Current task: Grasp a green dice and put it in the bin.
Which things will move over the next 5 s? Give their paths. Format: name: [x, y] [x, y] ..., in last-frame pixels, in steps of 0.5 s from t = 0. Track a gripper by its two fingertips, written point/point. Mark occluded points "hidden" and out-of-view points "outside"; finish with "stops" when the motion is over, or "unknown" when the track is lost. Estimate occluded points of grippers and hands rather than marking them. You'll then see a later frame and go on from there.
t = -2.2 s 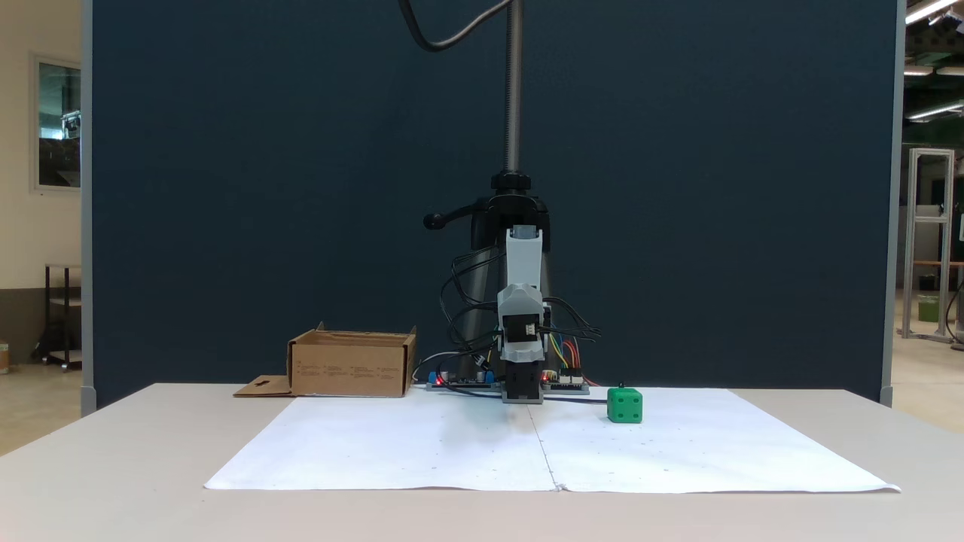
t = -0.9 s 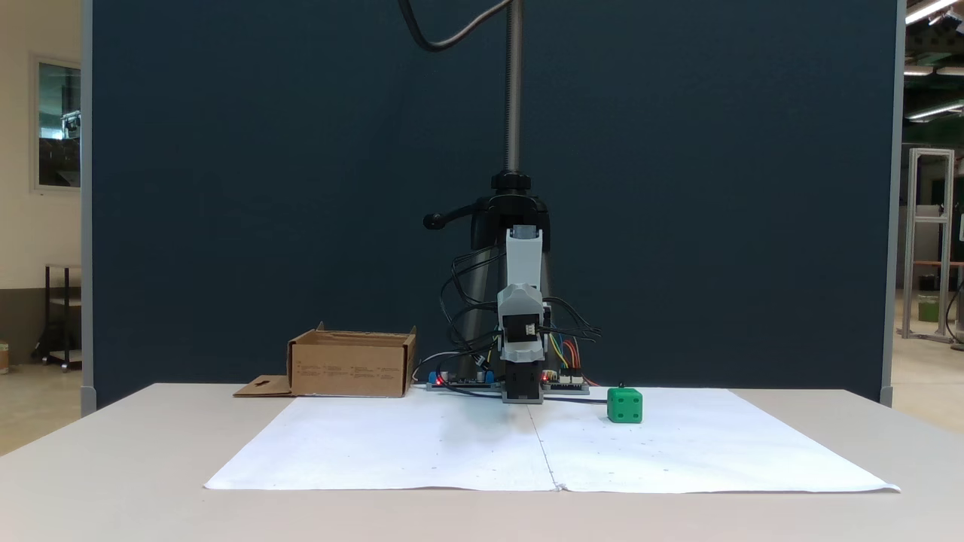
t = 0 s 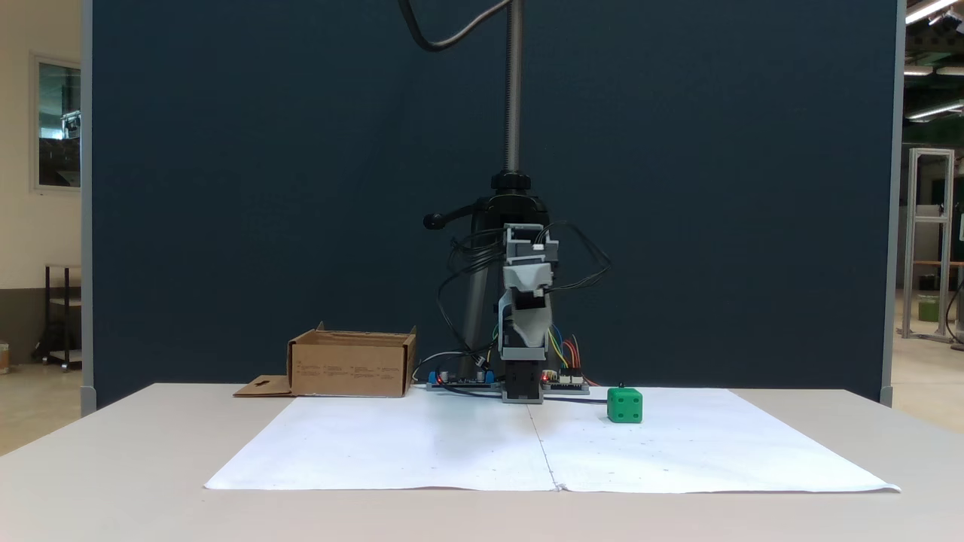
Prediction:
gripper: [531, 290]/[536, 330] [574, 347]/[567, 355] [581, 342]/[574, 344] [580, 355]/[578, 353] [595, 371]/[595, 367] [619, 381]/[609, 375] [625, 391]/[613, 383] [626, 397]/[618, 389] [630, 403]/[621, 396] [633, 412]/[624, 404] [634, 419]/[625, 410]

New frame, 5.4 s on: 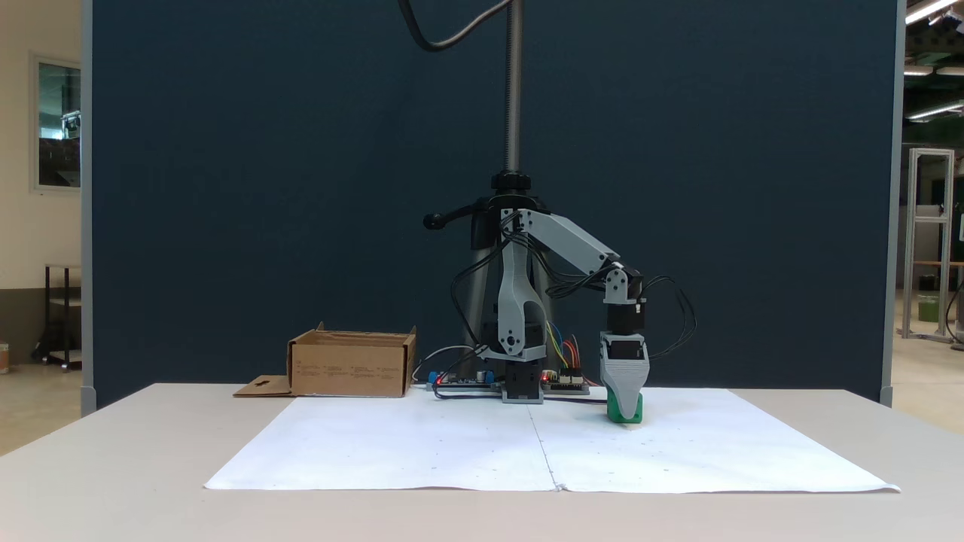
green dice: [625, 405] [625, 405] [613, 399] [562, 370] [448, 330] [353, 303] [339, 324] hidden hidden hidden hidden
gripper: [630, 425]/[622, 415] [626, 427]/[620, 418] [622, 428]/[619, 422] [553, 387]/[568, 390] [374, 326]/[394, 340] [317, 300]/[332, 313] [320, 338]/[337, 347] [318, 334]/[349, 347] [290, 283]/[316, 308] [321, 230]/[344, 268] [498, 298]/[501, 332]

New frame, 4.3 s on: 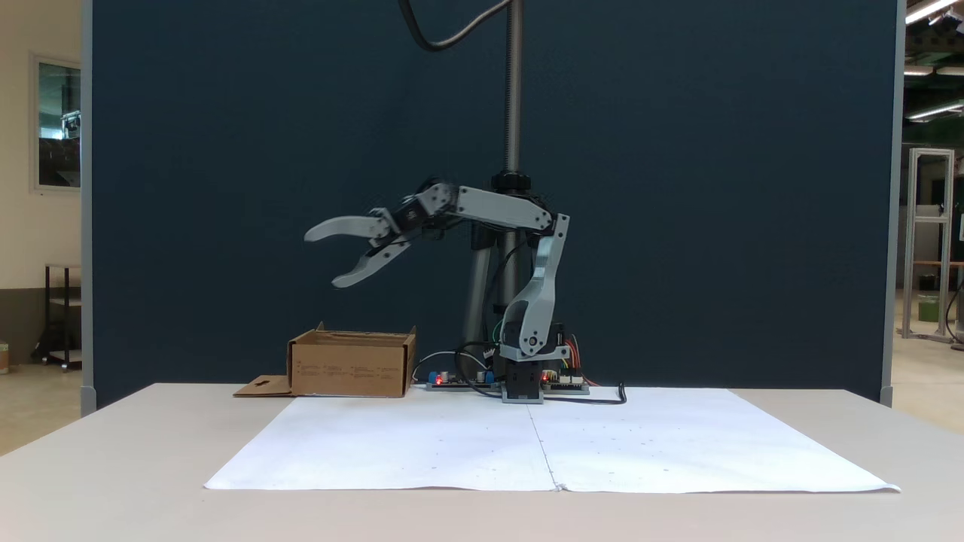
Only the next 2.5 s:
gripper: [294, 243]/[318, 276] [411, 272]/[428, 309] [538, 329]/[533, 363] [536, 376]/[531, 409] [535, 346]/[532, 388] [536, 304]/[533, 352]

